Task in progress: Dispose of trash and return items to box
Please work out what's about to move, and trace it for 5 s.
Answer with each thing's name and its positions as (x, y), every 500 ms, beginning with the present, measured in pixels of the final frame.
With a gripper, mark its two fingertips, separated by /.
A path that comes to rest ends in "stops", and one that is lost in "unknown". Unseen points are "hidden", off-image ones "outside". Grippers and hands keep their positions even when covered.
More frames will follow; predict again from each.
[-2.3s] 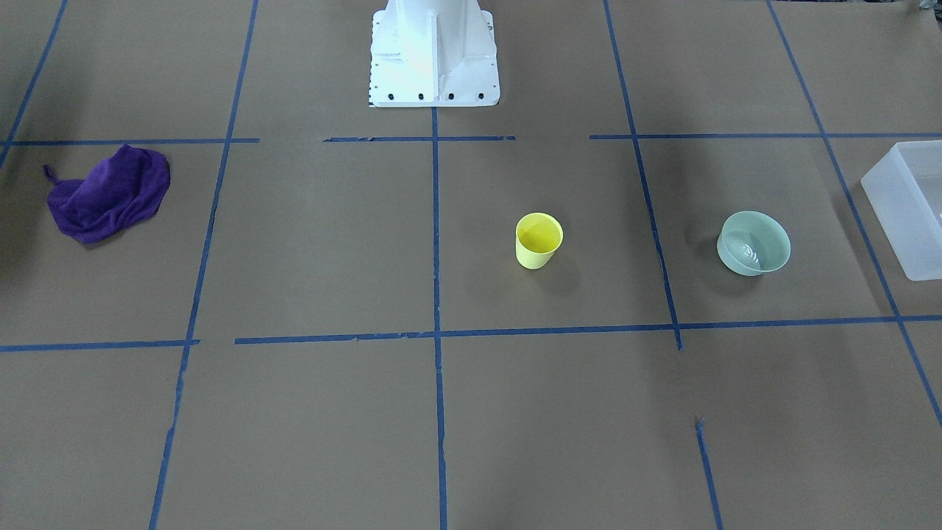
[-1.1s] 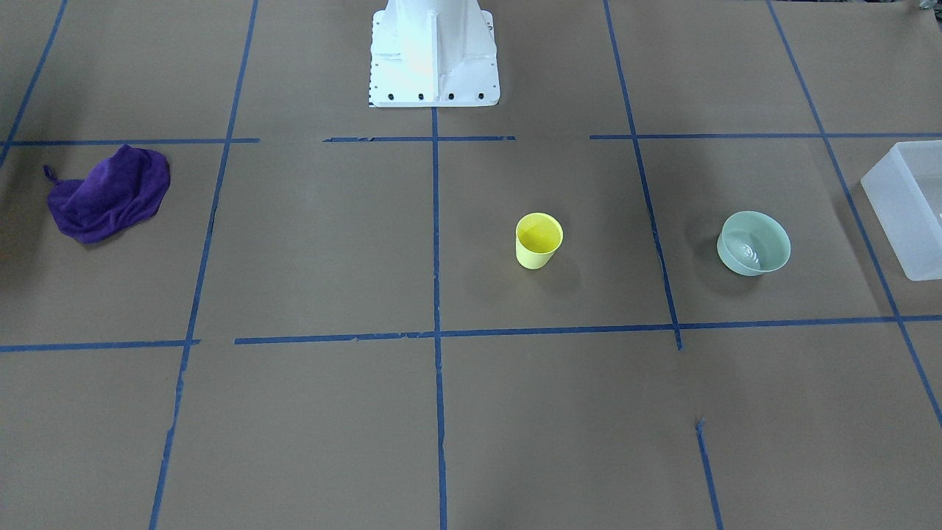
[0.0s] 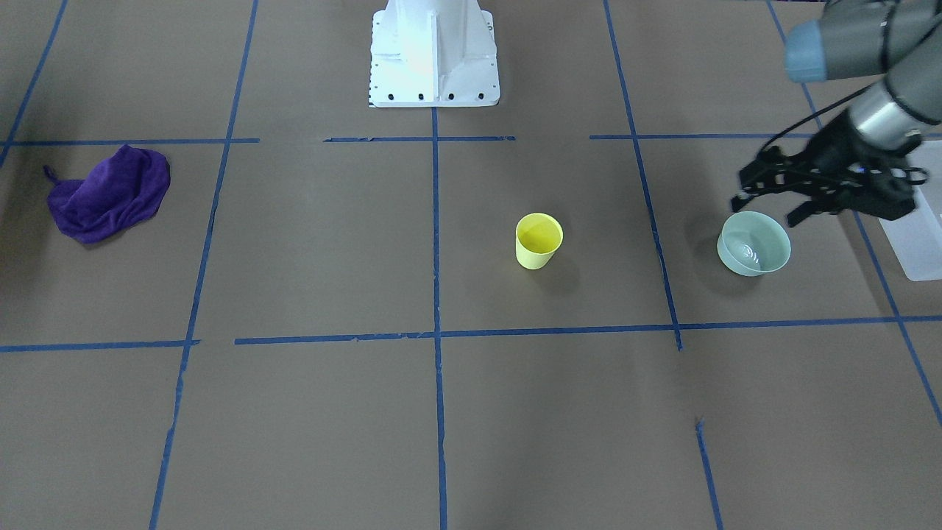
yellow cup: (537, 241) (537, 241) (537, 241) (537, 241) (537, 241) (537, 241) (565, 241) (581, 240) hidden hidden hidden
robot's left gripper: (762, 224)/(711, 211) (614, 212)/(564, 208) (589, 218)/(539, 217) (585, 226)/(536, 225) (581, 235)/(536, 233) (568, 246)/(538, 244) (570, 243)/(568, 243) (796, 240)/(794, 240) outside outside outside

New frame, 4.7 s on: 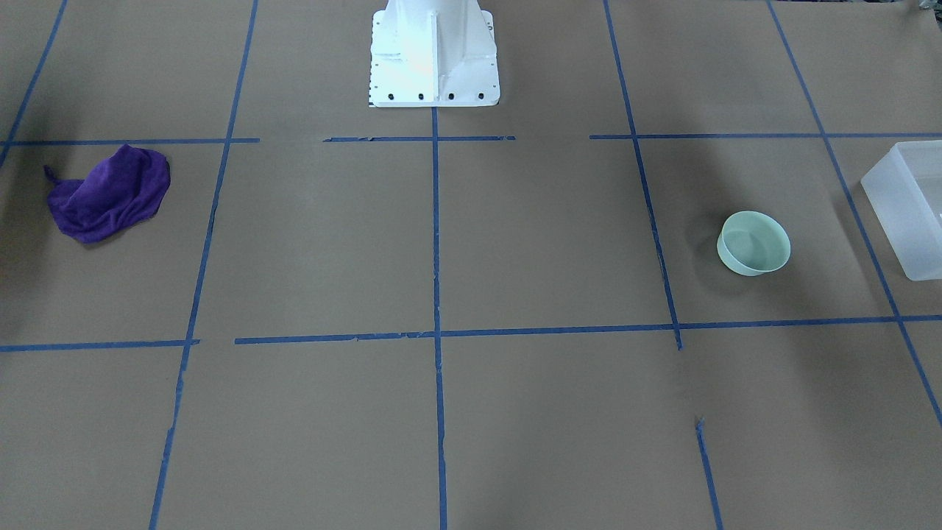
robot's left gripper: outside outside (924, 200)/(922, 199) outside/(929, 189) outside outside outside outside/(905, 219) (864, 235)/(819, 235) (851, 232)/(806, 233) (844, 238)/(800, 238)
robot's right gripper: outside outside outside outside (54, 172)/(3, 181) (93, 162)/(44, 159) (126, 173)/(79, 168) (116, 175)/(108, 174) (22, 151)/(21, 151) outside outside

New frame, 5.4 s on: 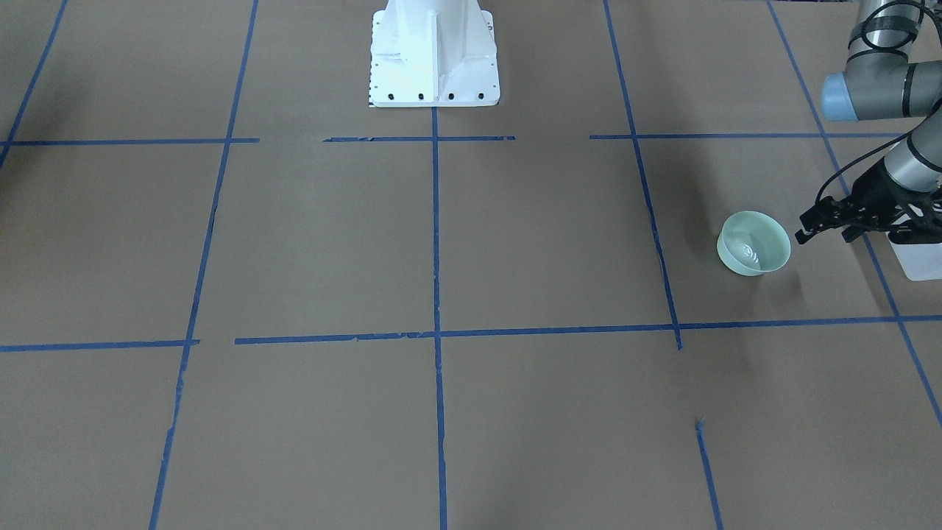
pale green bowl: (754, 243) (754, 243) (753, 242) (761, 237) (824, 217) (886, 197) hidden hidden hidden hidden hidden
robot's left gripper: (836, 241)/(793, 242) (819, 244)/(776, 243) (790, 245)/(752, 243) (761, 247)/(759, 247) (778, 229)/(776, 229) (918, 209)/(916, 209) outside outside outside outside outside

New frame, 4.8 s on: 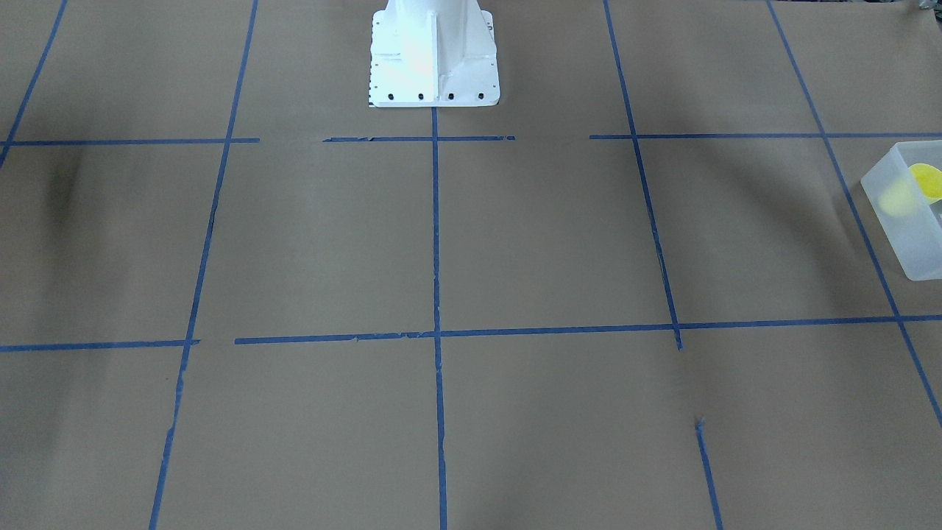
robot's left gripper: outside outside outside/(927, 197) outside/(900, 161) outside/(902, 149) outside/(914, 143) outside/(924, 145) outside/(934, 144) outside/(938, 162) outside/(940, 170) outside

